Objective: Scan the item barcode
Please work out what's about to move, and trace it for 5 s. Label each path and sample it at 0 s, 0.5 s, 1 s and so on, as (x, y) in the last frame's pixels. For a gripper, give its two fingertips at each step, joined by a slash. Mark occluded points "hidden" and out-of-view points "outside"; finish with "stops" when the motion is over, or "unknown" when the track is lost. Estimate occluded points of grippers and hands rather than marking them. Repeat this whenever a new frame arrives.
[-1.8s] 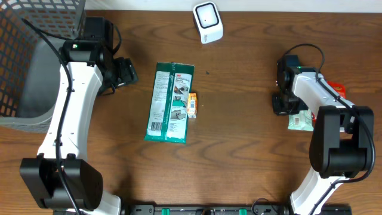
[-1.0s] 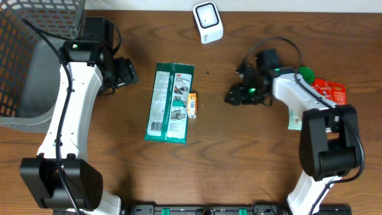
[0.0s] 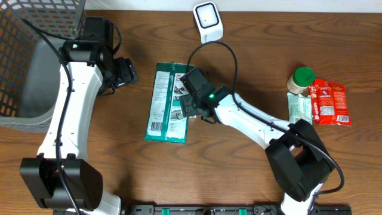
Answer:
small orange and white box: (192, 106) (192, 106) (192, 106) hidden hidden hidden hidden (239, 105) (233, 105) stops
robot's right gripper: (184, 105)/(200, 102) (185, 103)/(201, 100) (187, 102)/(198, 101) (189, 106)/(194, 105) (212, 98)/(217, 97) (245, 97)/(249, 96) (243, 98)/(249, 97) (230, 101)/(243, 98) (228, 102)/(241, 100) (236, 98)/(244, 98) (233, 98)/(240, 98)

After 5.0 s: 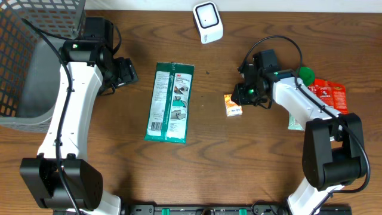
small orange and white box: (233, 105) (233, 106) (236, 102) hidden hidden hidden (242, 105) hidden (244, 107) stops
robot's right gripper: (233, 98)/(240, 98) (233, 101)/(239, 101) (235, 103)/(235, 103) (247, 95)/(247, 95) (246, 102)/(246, 102) (242, 104)/(244, 103) (238, 107)/(243, 103) (231, 108)/(244, 100) (234, 104)/(258, 97) (235, 109)/(249, 105) (238, 108)/(245, 106)

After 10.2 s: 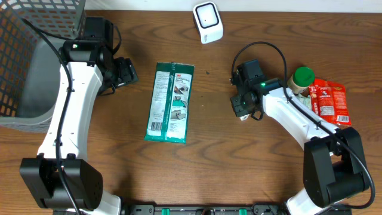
small orange and white box: (243, 109) (243, 109) (243, 109) (245, 111) (247, 67) hidden hidden (209, 14) (226, 21) (247, 29) (270, 70)
robot's right gripper: (238, 107)/(245, 105) (235, 108)/(247, 104) (238, 108)/(244, 106) (242, 108)/(245, 107) (249, 64)/(250, 64) (226, 25)/(227, 25) (213, 20)/(214, 20) (212, 17)/(213, 17) (212, 19)/(213, 19) (243, 21)/(244, 21) (270, 64)/(272, 64)

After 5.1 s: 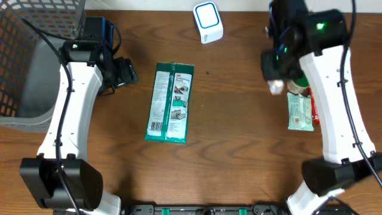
small orange and white box: (275, 82) (314, 115) hidden hidden hidden hidden hidden hidden hidden (308, 110) (308, 110)
green and white 3M packet: (170, 103) (170, 103) (170, 103) (170, 103) (170, 103) (170, 103) (170, 103) (170, 103) (170, 103) (170, 103) (188, 104)
robot's left gripper: (103, 86)/(129, 79) (103, 86)/(129, 79) (103, 86)/(129, 79) (103, 86)/(129, 79) (103, 86)/(129, 79) (103, 86)/(129, 79) (103, 85)/(129, 78) (132, 96)/(134, 95) (144, 99)/(145, 98) (147, 104)/(149, 104) (165, 107)/(167, 107)
robot's right gripper: (278, 79)/(280, 79) (322, 108)/(323, 109) (316, 109)/(317, 109) (297, 107)/(310, 110) (276, 107)/(291, 109) (235, 97)/(258, 98) (226, 100)/(249, 99) (224, 101)/(246, 99) (210, 105)/(229, 104) (207, 107)/(225, 106) (205, 108)/(221, 109)

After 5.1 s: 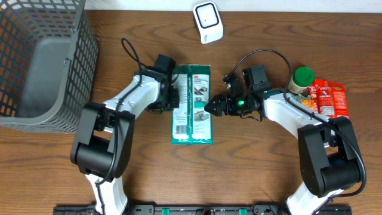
green and white 3M packet: (192, 105) (198, 105) (197, 106) (198, 106) (201, 102) (204, 102) (207, 103) (204, 95) (205, 67) (211, 26) (214, 2)
robot's left gripper: (168, 107)/(171, 107) (173, 108)/(177, 108) (174, 107)/(177, 108) (173, 106)/(177, 107) (156, 96)/(164, 96) (131, 105)/(144, 102) (115, 105)/(138, 98) stops
robot's right gripper: (206, 108)/(221, 109) (206, 109)/(219, 110) (195, 113)/(201, 113) (198, 114)/(198, 114) (201, 110)/(201, 110) (216, 106)/(216, 106) (212, 115)/(212, 115) (208, 117)/(208, 117) (219, 72)/(219, 72) (227, 19)/(227, 19) (195, 7)/(195, 7)

